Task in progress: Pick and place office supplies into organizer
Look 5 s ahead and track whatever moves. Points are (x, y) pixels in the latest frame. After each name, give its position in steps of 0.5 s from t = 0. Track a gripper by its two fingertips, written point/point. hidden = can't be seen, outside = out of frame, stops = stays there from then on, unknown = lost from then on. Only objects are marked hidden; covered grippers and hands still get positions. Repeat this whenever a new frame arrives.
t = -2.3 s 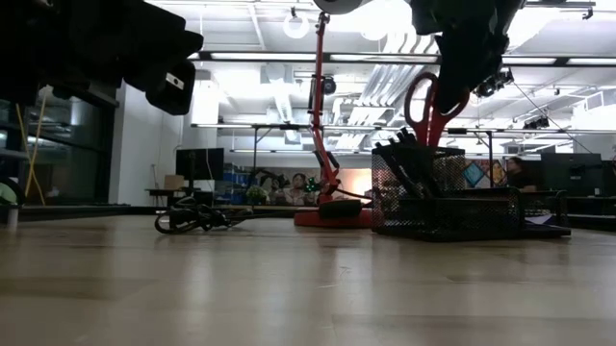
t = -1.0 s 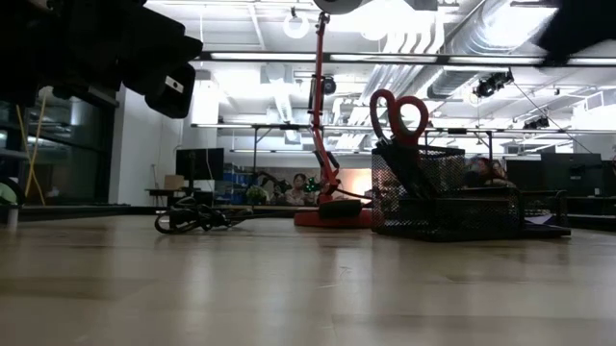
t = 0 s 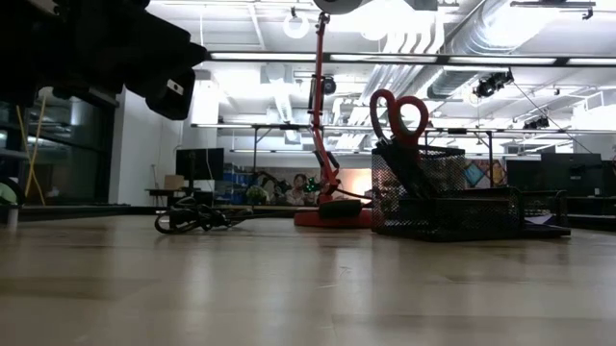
small yellow eraser: hidden hidden hidden hidden hidden (531, 126) (486, 105) (457, 149) (452, 178) (445, 186) (449, 188)
robot's left gripper: (204, 39)/(191, 27) (204, 40)/(190, 27) (203, 42)/(190, 30) (203, 45)/(190, 33) (204, 45)/(190, 33) (206, 47)/(193, 35) (206, 47)/(193, 35) (204, 54)/(192, 43) stops
robot's right gripper: outside outside outside outside (599, 255)/(598, 254) (547, 135)/(547, 135) (482, 93)/(482, 93) (456, 151)/(456, 151) (461, 187)/(461, 187) (444, 185)/(446, 185) (445, 185)/(449, 185)

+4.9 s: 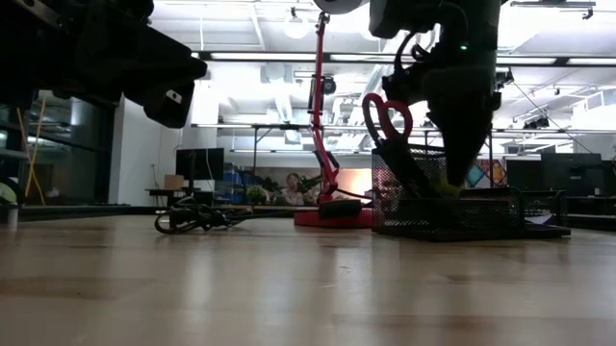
robot's left gripper: (204, 55)/(192, 44) (204, 57)/(191, 46) (205, 63)/(193, 52) (215, 57)/(205, 48) (205, 49)/(192, 38) (214, 46)/(202, 37) (197, 58)/(184, 49) (185, 70)/(174, 63) (183, 58)/(174, 50) (174, 75)/(168, 68) (143, 36)/(131, 26)
robot's right gripper: (454, 186)/(457, 185) (449, 184)/(455, 185) (462, 184)/(469, 183) (342, 26)/(347, 49) (440, 93)/(421, 111) (520, 82)/(493, 101) (554, 73)/(516, 94) (554, 89)/(521, 110) (569, 44)/(528, 67) (557, 47)/(523, 67) outside/(579, 24)

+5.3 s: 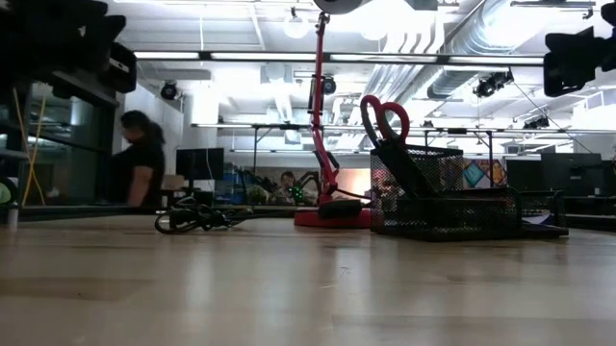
robot's left gripper: (125, 11)/(111, 0) (125, 27)/(111, 18) (131, 43)/(118, 34) (132, 43)/(119, 35) (134, 45)/(122, 36) (135, 46)/(123, 37) (135, 46)/(123, 37) (135, 46)/(123, 37) (135, 46)/(123, 37) (135, 46)/(123, 37) (122, 38)/(107, 29)
robot's right gripper: (603, 11)/(548, 39) (529, 49)/(504, 67) (494, 76)/(481, 88) (487, 88)/(475, 100) (494, 69)/(480, 83) stops

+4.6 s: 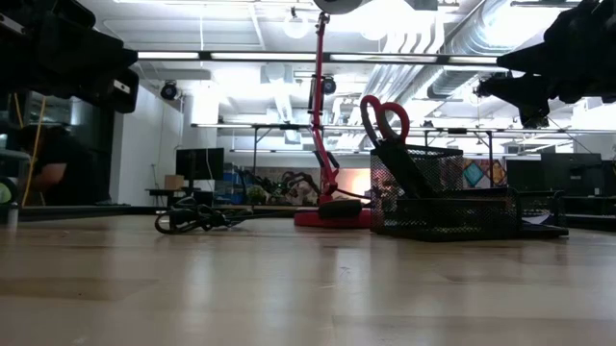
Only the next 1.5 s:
robot's left gripper: (134, 45)/(122, 37) (122, 38)/(107, 29) stops

